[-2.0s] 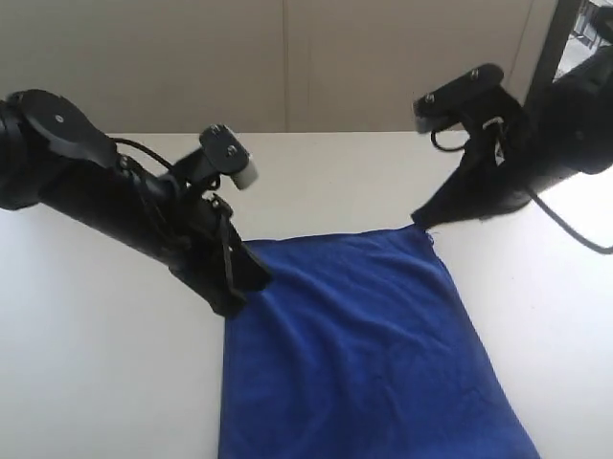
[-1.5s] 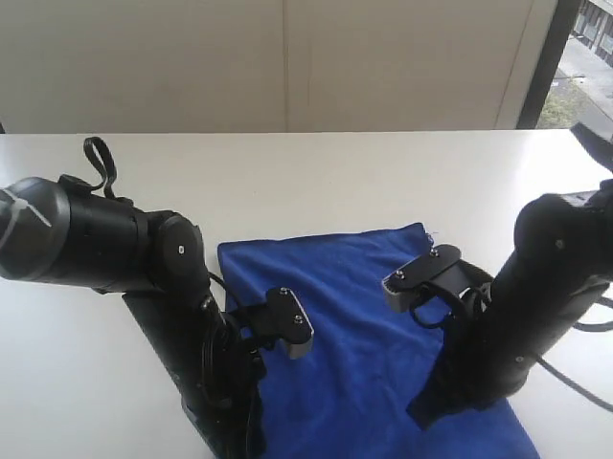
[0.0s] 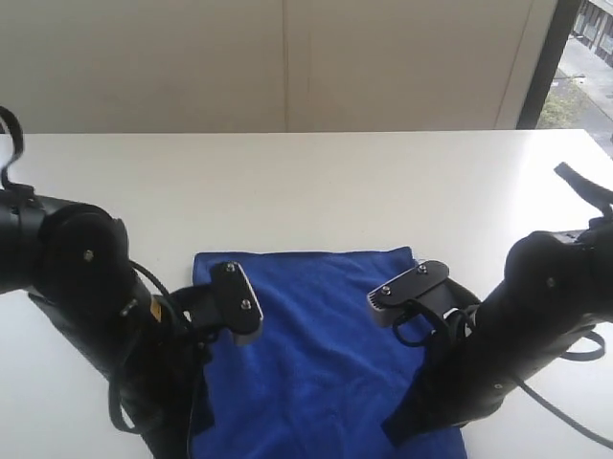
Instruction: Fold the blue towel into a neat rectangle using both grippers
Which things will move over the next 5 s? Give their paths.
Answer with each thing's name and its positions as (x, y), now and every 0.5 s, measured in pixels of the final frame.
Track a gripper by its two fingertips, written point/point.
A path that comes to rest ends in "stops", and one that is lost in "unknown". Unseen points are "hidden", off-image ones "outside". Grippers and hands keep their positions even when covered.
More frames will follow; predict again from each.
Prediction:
blue towel: (314, 373) (317, 371) (320, 369) (318, 369) (318, 369) (318, 358) (315, 345) stops
robot's left gripper: (227, 392)/(229, 396) (214, 377)/(216, 381) (213, 379)/(215, 382) (212, 379)/(214, 383) (152, 385)/(155, 389) (144, 397)/(147, 400) (151, 384)/(154, 387) (178, 332)/(180, 335) (174, 392)/(174, 400) (204, 366)/(198, 437) (205, 381)/(199, 449)
robot's right gripper: (421, 419)/(421, 419) (415, 419)/(415, 419) (429, 398)/(430, 398) (408, 378)/(408, 378) (318, 284)/(318, 284) (305, 281)/(305, 281) (303, 248)/(303, 248) (383, 249)/(383, 249) (453, 364)/(454, 360) (452, 423)/(445, 363) (458, 443)/(447, 384)

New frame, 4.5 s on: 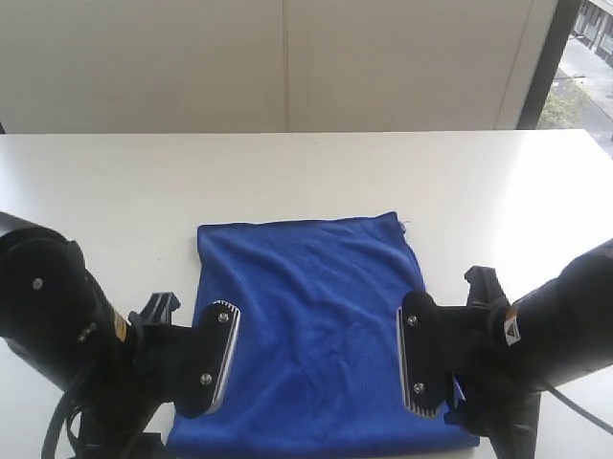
blue towel: (314, 342) (314, 342) (314, 342) (314, 342) (314, 342) (314, 342) (311, 348) (309, 373) (308, 367) (314, 342) (310, 335)
robot's left gripper: (204, 366)/(198, 437) (205, 381)/(199, 449) (204, 391)/(198, 457) (206, 390)/(201, 449) (206, 391)/(201, 449) (204, 396)/(199, 451) (199, 425)/(198, 432) outside (148, 452)/outside (190, 328)/(191, 335) (206, 286)/(207, 293)
robot's right gripper: (452, 423)/(445, 363) (458, 443)/(447, 384) (464, 454)/(452, 394) (465, 446)/(455, 384) outside/(452, 410) outside/(452, 429) (451, 444)/(450, 441) outside (468, 438)/(467, 435) (458, 331)/(458, 328) (439, 296)/(439, 294)

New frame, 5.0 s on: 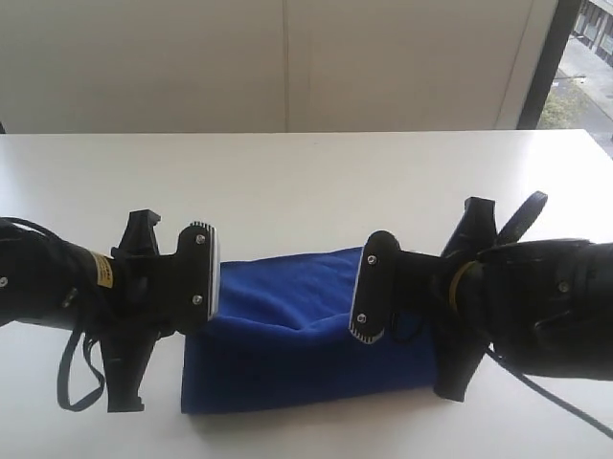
blue towel: (310, 335) (314, 318) (313, 300) (309, 289) (306, 288) (306, 288) (305, 287) (305, 287) (300, 290) (273, 286) (260, 284)
robot's left gripper: (206, 286)/(207, 293) (200, 260)/(201, 266) (191, 235)/(193, 241) (196, 228)/(198, 233) (196, 236)/(198, 241) (192, 225)/(205, 254) (180, 163)/(206, 211) (233, 238)/(235, 241) (230, 285)/(232, 287) (190, 267)/(192, 270) (194, 227)/(196, 230)
robot's right gripper: (439, 296)/(439, 294) (411, 235)/(412, 233) (394, 224)/(395, 223) (383, 216)/(383, 214) (382, 233)/(383, 231) (378, 240)/(385, 225) (385, 206)/(407, 167) (402, 197)/(403, 197) (378, 303)/(379, 303) (373, 324)/(373, 324) (363, 240)/(363, 240)

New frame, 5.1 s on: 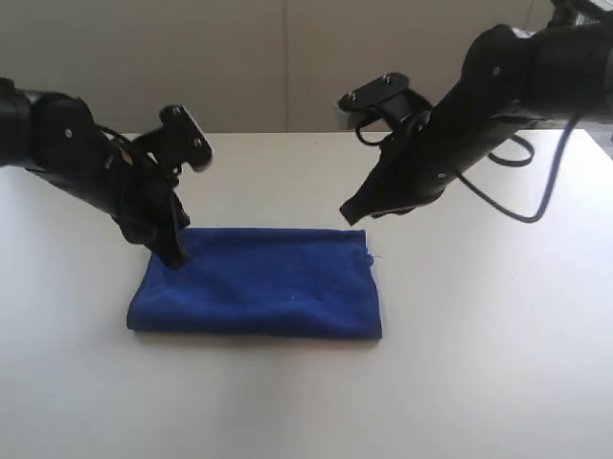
blue towel: (260, 284) (260, 284) (260, 284) (260, 284) (264, 283) (274, 280) stops
robot's left gripper: (194, 200)/(196, 203) (116, 122)/(119, 124) outside outside outside outside outside outside outside outside outside
robot's right gripper: (369, 214)/(369, 214) (444, 167)/(445, 167) (426, 245)/(426, 245) (321, 230)/(321, 230) (296, 282)/(296, 282) (316, 276)/(317, 276) (307, 210)/(307, 210) (317, 320)/(317, 320) (314, 309)/(314, 309) (310, 307)/(310, 307) (314, 213)/(314, 213)

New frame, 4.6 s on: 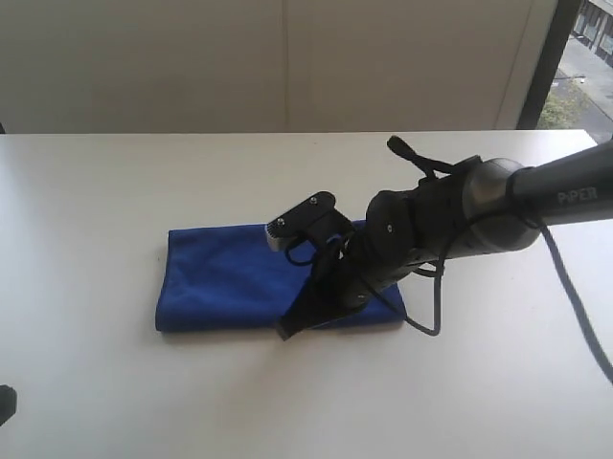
robot's right gripper: (310, 310)/(310, 309) (336, 199)/(336, 199) (491, 352)/(491, 352) (509, 396)/(509, 396) (509, 396)/(509, 396) (511, 407)/(511, 407) outside outside outside outside outside

